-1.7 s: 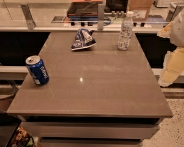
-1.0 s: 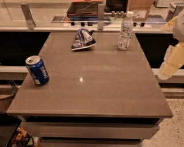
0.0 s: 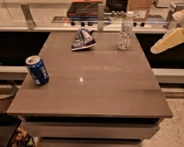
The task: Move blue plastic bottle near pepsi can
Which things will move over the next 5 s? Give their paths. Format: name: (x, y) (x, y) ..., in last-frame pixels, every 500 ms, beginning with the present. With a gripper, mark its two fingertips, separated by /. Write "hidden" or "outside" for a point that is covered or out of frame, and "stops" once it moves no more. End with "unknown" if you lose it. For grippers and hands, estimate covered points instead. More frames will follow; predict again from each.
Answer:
robot gripper with yellow fingers: (153, 51)/(173, 15) (141, 43)/(168, 17) (133, 38)/(162, 17) (128, 35)/(155, 18) (124, 34)/(148, 20) (119, 34)/(141, 22) (115, 34)/(135, 23) (114, 33)/(130, 24) (115, 32)/(126, 25) (116, 31)/(122, 26) (116, 30)/(120, 26)

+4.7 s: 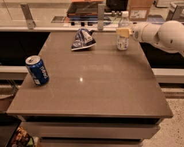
clear plastic bottle with white cap: (124, 32) (122, 32) (120, 32) (118, 32) (111, 35) (104, 39) (98, 41) (93, 44) (87, 47) (80, 51) (72, 55)
robot gripper with yellow fingers: (117, 30)/(121, 26) (115, 30)/(119, 26) (113, 30)/(118, 26) (111, 30)/(115, 26) (104, 34)/(109, 29) (97, 39)/(102, 33) (91, 42)/(96, 35) (85, 45)/(91, 37) (78, 47)/(85, 39) (71, 52)/(78, 43) (63, 56)/(71, 47)

